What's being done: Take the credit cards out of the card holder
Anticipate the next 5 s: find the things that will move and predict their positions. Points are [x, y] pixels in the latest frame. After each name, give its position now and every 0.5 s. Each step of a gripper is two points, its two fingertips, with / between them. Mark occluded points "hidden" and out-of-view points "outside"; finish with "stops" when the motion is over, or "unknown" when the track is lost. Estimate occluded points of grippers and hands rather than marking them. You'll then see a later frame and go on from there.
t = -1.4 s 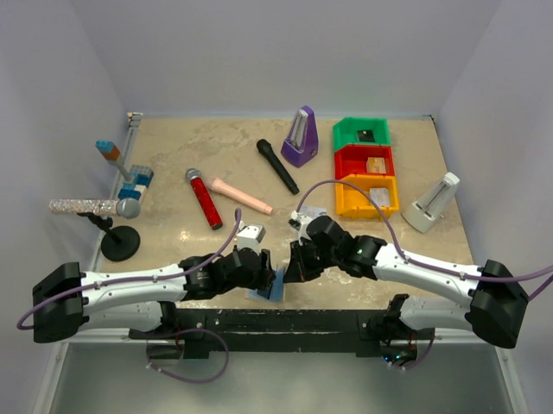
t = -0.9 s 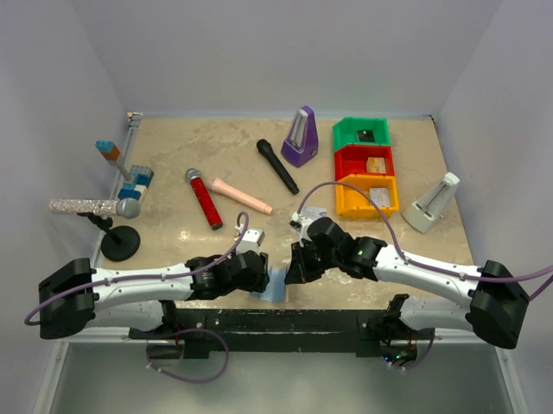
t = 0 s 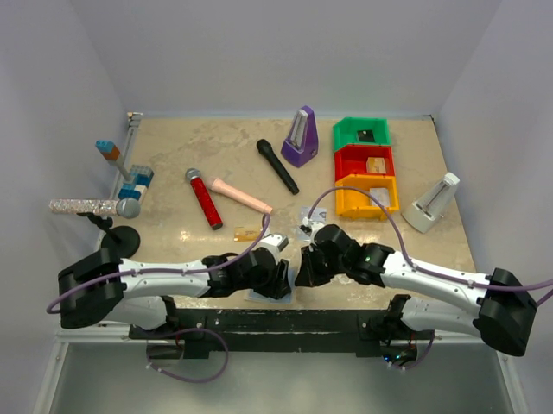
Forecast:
robot's left gripper: [278, 284]/[290, 290] [273, 274]/[288, 280] [252, 278]/[270, 282] [251, 281]/[269, 285] [257, 282]/[274, 286] [255, 280]/[272, 284] [252, 278]/[270, 281] [254, 280]/[271, 284] [265, 281]/[282, 285] [275, 286]/[290, 292] [285, 290]/[299, 297]
robot's right gripper: [297, 283]/[297, 283] [304, 287]/[304, 287] [304, 288]/[304, 288] stops

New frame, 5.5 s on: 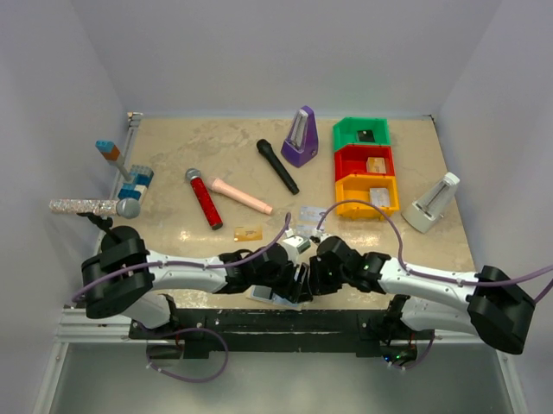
robot's left gripper: [300, 289]/[312, 297] [302, 279]/[314, 288] [260, 257]/[271, 261] [246, 270]/[252, 271] [247, 275]/[251, 275] [247, 275]/[250, 276] [247, 276]/[250, 276] [248, 277]/[250, 277] stops
robot's right gripper: [306, 292]/[308, 292] [305, 292]/[313, 291] [306, 280]/[316, 278] [277, 281]/[283, 280] [269, 282]/[274, 282] stops

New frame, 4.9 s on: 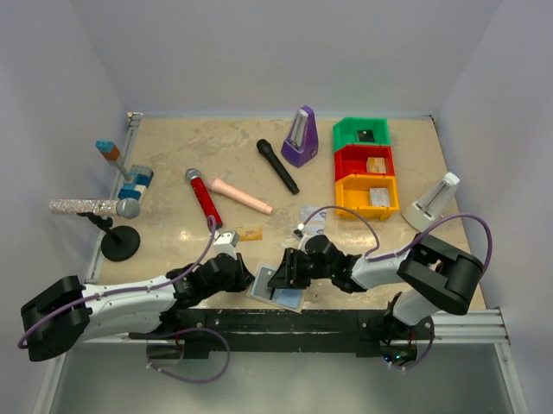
robot's right gripper: [268, 284]/[276, 286] [269, 282]/[276, 284] [267, 280]/[274, 282] [267, 279]/[274, 282] [268, 278]/[275, 281] [266, 278]/[273, 281] [263, 278]/[270, 281] [260, 275]/[266, 279] [262, 277]/[268, 280] [266, 279]/[272, 281] [271, 280]/[276, 282]

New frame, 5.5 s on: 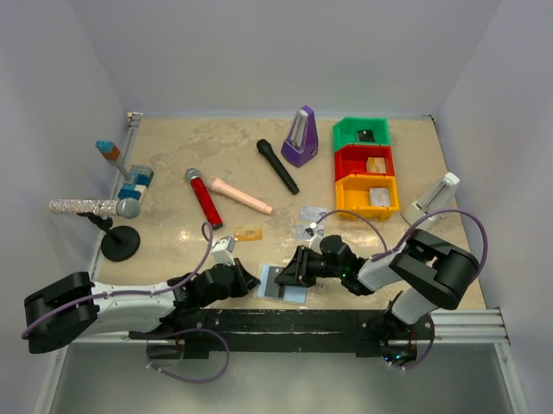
black credit card: [276, 282] [277, 281] [278, 279] [280, 278] [290, 278] [297, 268] [299, 288] [302, 304] [302, 309] [301, 303] [299, 294]
robot's left gripper: [258, 281]/[258, 281] [259, 281]/[259, 281] [259, 281]/[259, 281] [259, 281]/[259, 281] [258, 281]/[258, 281] [245, 277]/[259, 278] [262, 264]/[274, 275] [280, 285]/[283, 301] [286, 293]/[286, 305] [288, 300]/[288, 305] [289, 304]/[289, 304]
robot's right gripper: [275, 279]/[278, 281] [276, 278]/[278, 279] [279, 276]/[279, 276] [282, 276]/[282, 276] [292, 276]/[292, 276] [299, 267]/[299, 267] [301, 282]/[301, 282] [304, 304]/[304, 304] stops

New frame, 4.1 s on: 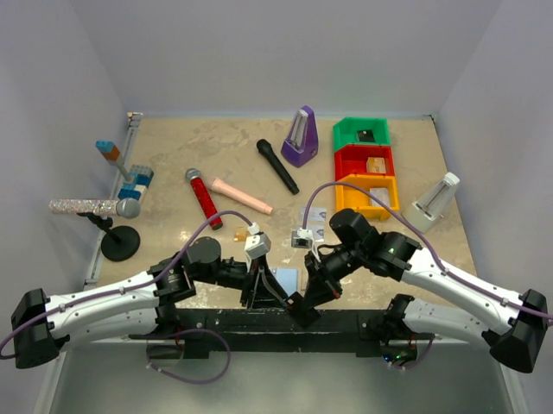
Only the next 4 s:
black credit card: [302, 310] [300, 301] [299, 292] [291, 274] [272, 243] [274, 235] [280, 234] stops
robot's left gripper: [287, 296]/[287, 305] [289, 301]/[289, 305] [290, 303]/[290, 303] [269, 254]/[269, 254] [261, 237]/[261, 237] [269, 235]/[269, 235] [272, 234]/[272, 234] [270, 236]/[273, 235] [265, 237]/[274, 234]
robot's right gripper: [302, 307]/[302, 307] [302, 307]/[302, 307] [302, 308]/[302, 298] [320, 264]/[332, 250] [321, 271]/[334, 261] stops

